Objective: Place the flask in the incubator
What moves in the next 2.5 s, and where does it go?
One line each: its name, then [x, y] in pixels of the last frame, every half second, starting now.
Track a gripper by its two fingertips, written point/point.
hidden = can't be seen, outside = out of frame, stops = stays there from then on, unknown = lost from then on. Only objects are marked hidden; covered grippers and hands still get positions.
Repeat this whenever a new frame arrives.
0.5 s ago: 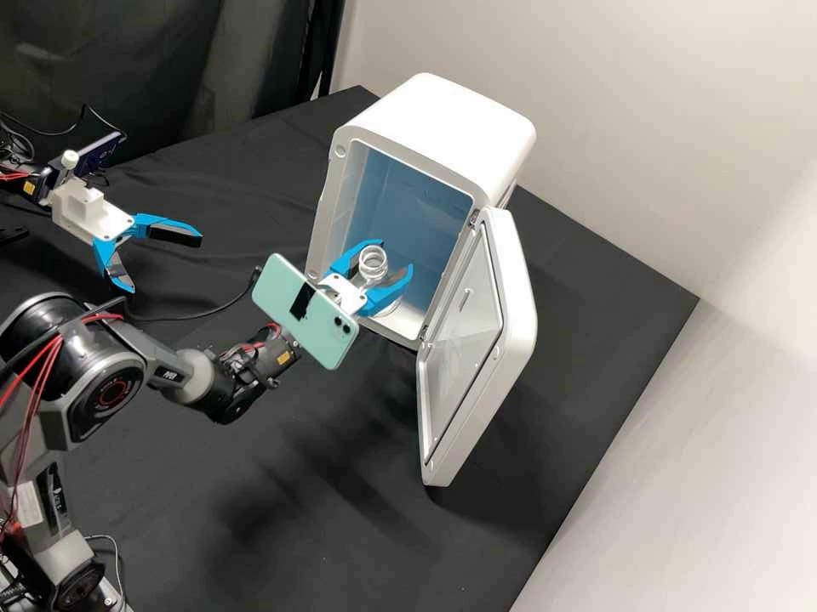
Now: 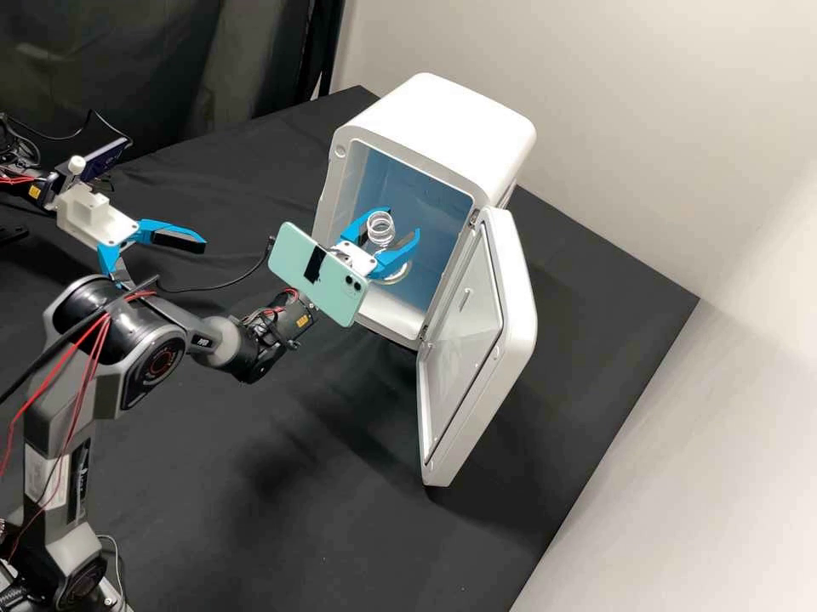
clear glass flask: [384, 254] [389, 254] [393, 255] [398, 250] [404, 242] [410, 235]
robot's left gripper: [130, 291]/[197, 241] [140, 300]/[204, 248] [138, 307]/[204, 253] [138, 310]/[205, 256] [141, 314]/[207, 260] [146, 312]/[210, 258]
robot's right gripper: [400, 253] [404, 259] [416, 253] [426, 239] [428, 247] [421, 253]

